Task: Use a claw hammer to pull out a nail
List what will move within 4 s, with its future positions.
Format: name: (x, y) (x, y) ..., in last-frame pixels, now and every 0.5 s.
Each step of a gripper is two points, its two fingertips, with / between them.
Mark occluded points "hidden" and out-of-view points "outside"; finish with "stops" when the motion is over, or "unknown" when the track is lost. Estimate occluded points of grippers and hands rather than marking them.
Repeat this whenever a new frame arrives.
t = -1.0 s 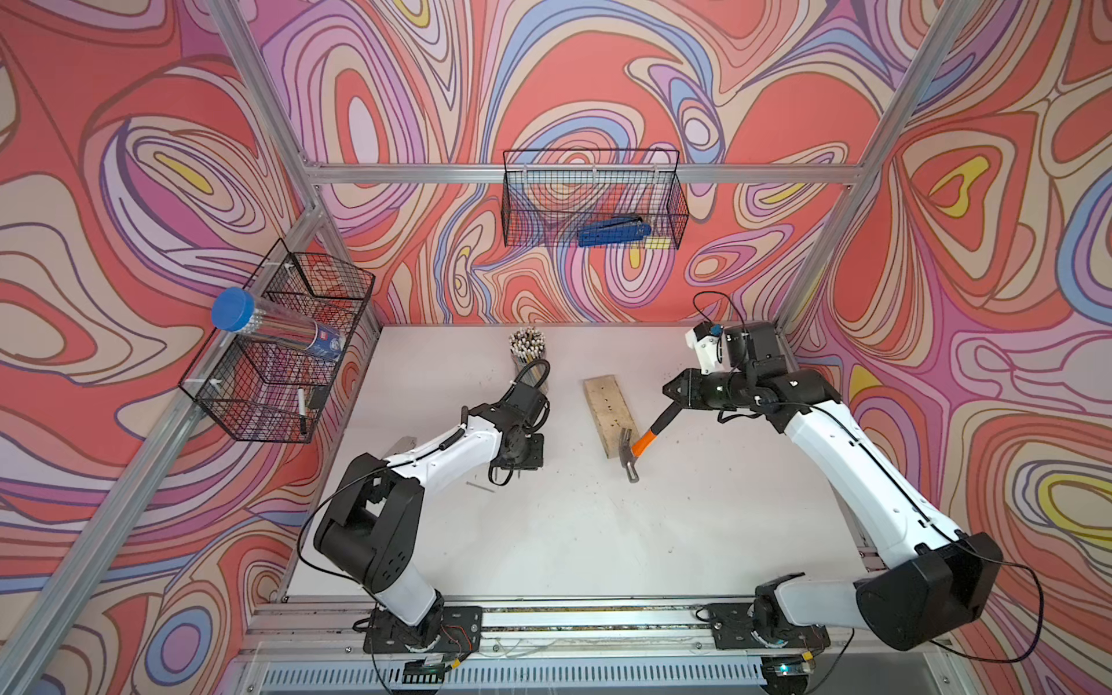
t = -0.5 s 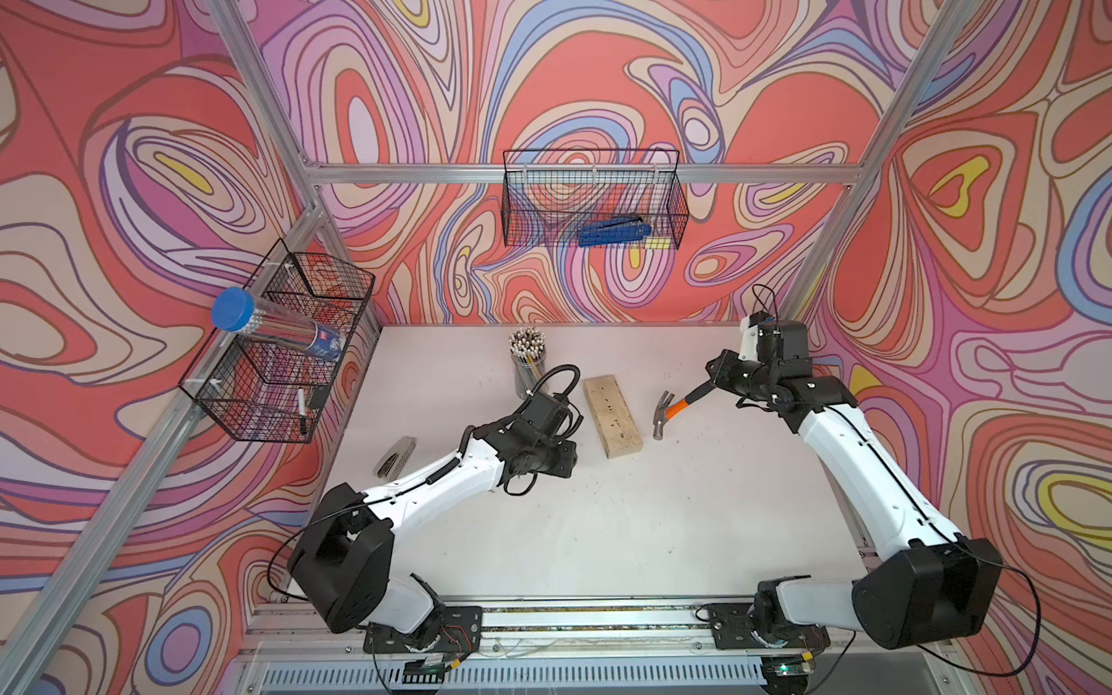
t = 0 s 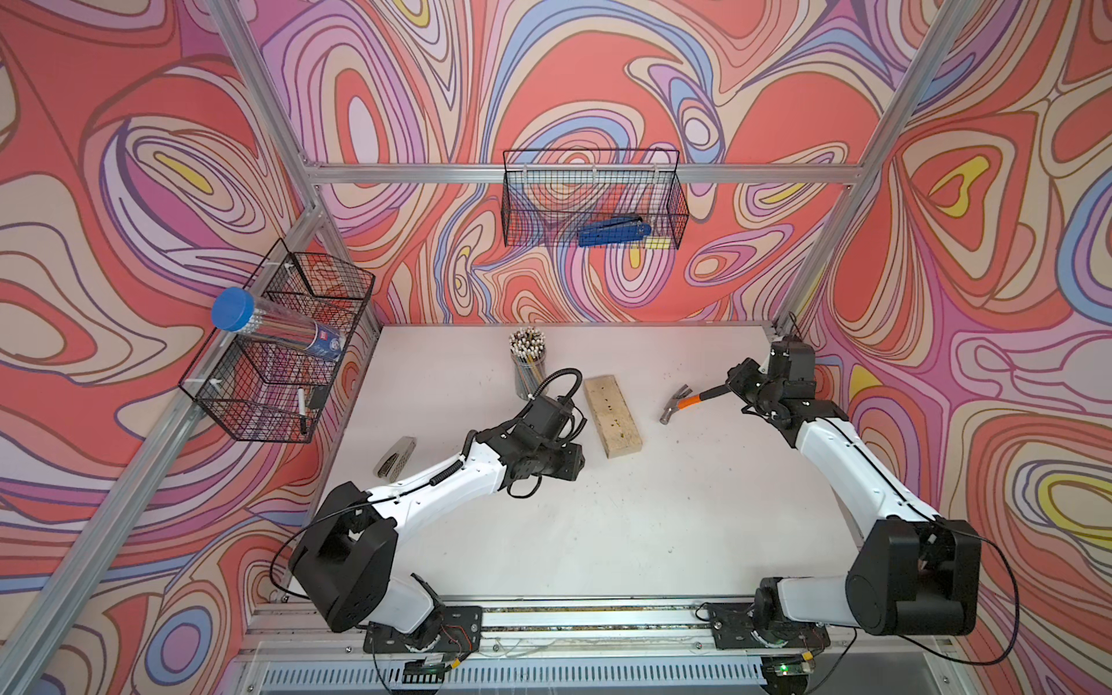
claw hammer with orange and black handle: (698, 398) (700, 408) (701, 418) (702, 426) (703, 433) stops
robot's left gripper: (567, 460)/(584, 463) (570, 464)/(587, 467) (571, 466)/(587, 469) (572, 465)/(588, 469) (572, 467)/(588, 470) (564, 462)/(586, 466) (501, 427)/(544, 426) (408, 428)/(452, 417) (409, 433)/(452, 424)
robot's right gripper: (731, 370)/(736, 375) (736, 388)/(739, 392) (737, 408)/(743, 418) (737, 426)/(744, 438) (734, 442)/(744, 460) (749, 436)/(770, 472) (726, 392)/(761, 415) (713, 383)/(755, 393) (717, 390)/(759, 399)

